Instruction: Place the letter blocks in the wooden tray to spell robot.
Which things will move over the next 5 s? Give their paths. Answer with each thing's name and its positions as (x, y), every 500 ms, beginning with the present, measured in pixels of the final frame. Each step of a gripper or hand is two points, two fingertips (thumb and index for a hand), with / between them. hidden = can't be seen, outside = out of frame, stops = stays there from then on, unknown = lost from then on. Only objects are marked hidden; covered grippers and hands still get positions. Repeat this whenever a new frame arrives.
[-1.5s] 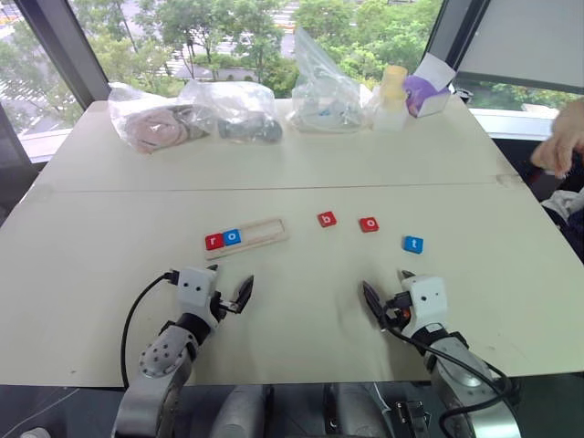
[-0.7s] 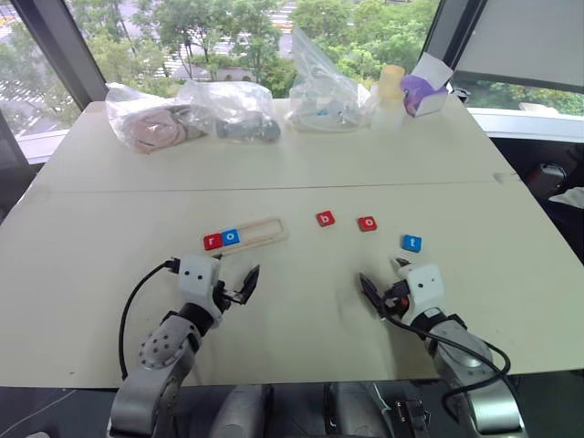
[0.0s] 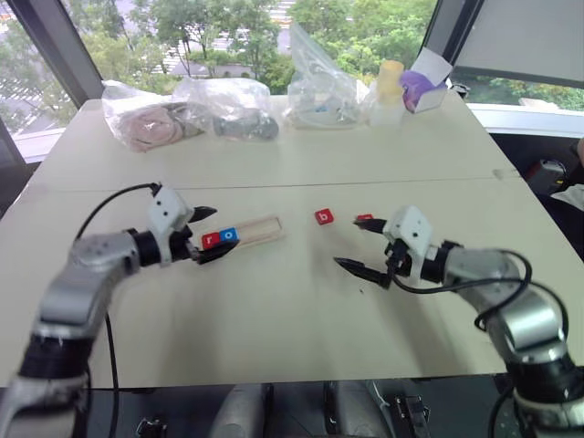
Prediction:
wooden tray: (244, 236) (242, 236) (241, 235) (239, 236) (245, 242) (299, 269) (328, 296) (325, 293) (322, 292) (314, 292) (314, 292)
red letter r block: (211, 240) (210, 240) (208, 239) (207, 240) (214, 245) (266, 266) (289, 287) (289, 289) (285, 291) (277, 292) (277, 292)
blue letter o block: (228, 235) (227, 235) (226, 235) (225, 235) (231, 241) (284, 266) (309, 289) (308, 289) (305, 289) (297, 290) (297, 290)
left gripper: (217, 211)/(239, 241) (215, 218)/(230, 248) (213, 225)/(220, 256) (210, 228)/(217, 257) (218, 233)/(222, 261) (273, 253)/(272, 287) (297, 273)/(295, 309) (295, 275)/(296, 312) (287, 276)/(289, 315) (259, 276)/(263, 318) (249, 260)/(257, 301)
right gripper: (353, 223)/(333, 258) (343, 223)/(327, 263) (333, 224)/(321, 267) (332, 224)/(320, 268) (332, 224)/(321, 268) (339, 220)/(325, 265) (340, 222)/(326, 266) (340, 221)/(326, 266) (340, 218)/(325, 260) (342, 209)/(320, 238) (330, 211)/(315, 230)

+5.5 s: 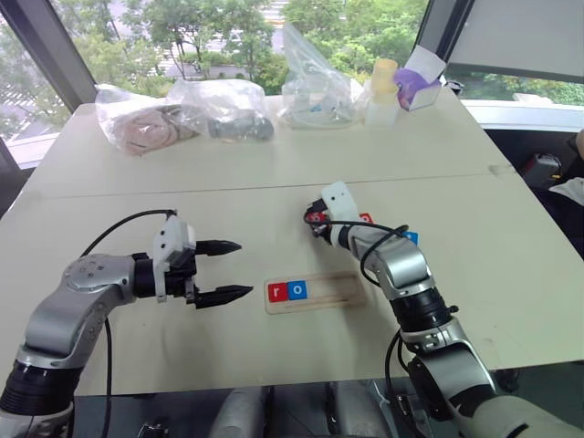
red letter b block: (317, 218) (377, 249) (396, 280) (398, 285) (397, 284) (395, 283) (349, 266) (324, 283) (317, 287) stops
left gripper: (242, 247)/(254, 287) (256, 246)/(264, 287) (262, 240)/(270, 281) (264, 241)/(271, 282) (267, 250)/(273, 295) (266, 253)/(271, 298) (265, 265)/(268, 311) (262, 271)/(264, 320) stops
right gripper: (321, 213)/(311, 224) (383, 242)/(370, 255) (401, 270)/(387, 286) (411, 271)/(387, 298) (406, 260)/(403, 297) (399, 274)/(398, 294) (353, 255)/(353, 277) (328, 271)/(329, 293) (326, 257)/(323, 282) (334, 226)/(325, 256) (360, 194)/(339, 222)

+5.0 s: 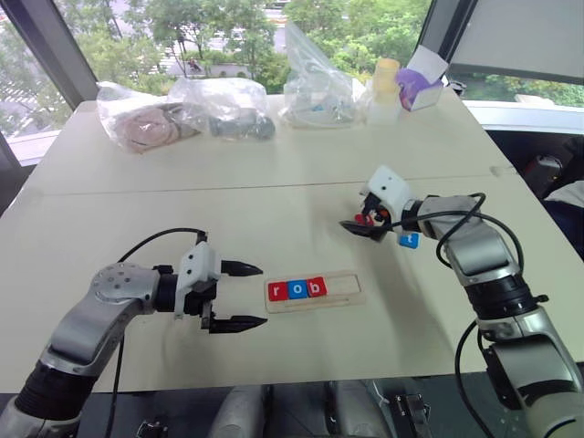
red letter o block: (363, 220) (360, 220) (357, 218) (389, 277) (398, 279) (401, 281) (393, 278) (357, 268) (337, 280) (335, 282) (333, 284)
left gripper: (264, 272)/(267, 320) (268, 270)/(273, 318) (271, 266)/(277, 312) (272, 268)/(277, 315) (275, 266)/(279, 312) stops
right gripper: (360, 194)/(339, 222) (362, 203)/(349, 225) (360, 211)/(350, 222) (392, 269)/(381, 283) (405, 263)/(381, 283) (403, 255)/(399, 294) (391, 261)/(392, 291) (358, 258)/(359, 279) (338, 267)/(340, 291) (333, 264)/(338, 299) (328, 258)/(335, 300)

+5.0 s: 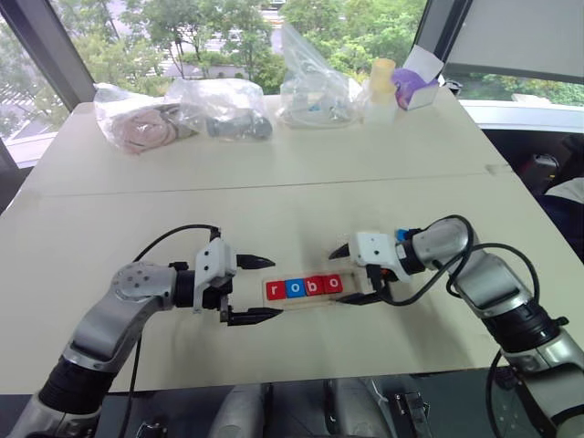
blue letter t block: (406, 238) (407, 239) (406, 236) (405, 233) (394, 276) (391, 280) (391, 280) (390, 281) (381, 274) (357, 277) (350, 282)
right gripper: (328, 258)/(335, 300) (392, 198)/(372, 224) (408, 215)/(390, 229) (411, 227)/(396, 236) (398, 267)/(386, 280) (391, 263)/(367, 279) (399, 262)/(383, 283) (394, 269)/(388, 289) (383, 264)/(382, 284) (359, 266)/(359, 287) (351, 270)/(352, 292)
human hand: outside outside outside outside outside outside outside (574, 202)/(560, 207) (560, 207)/(555, 218) (554, 203)/(549, 213) (553, 201)/(548, 210)

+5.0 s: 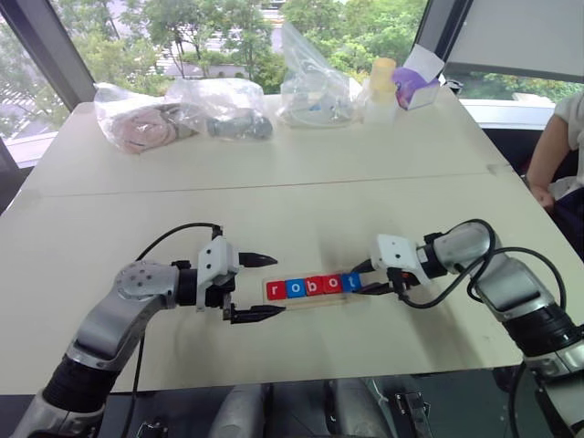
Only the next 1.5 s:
right gripper: (351, 270)/(352, 292) (349, 272)/(350, 293) (342, 261)/(349, 304) (357, 243)/(360, 282)

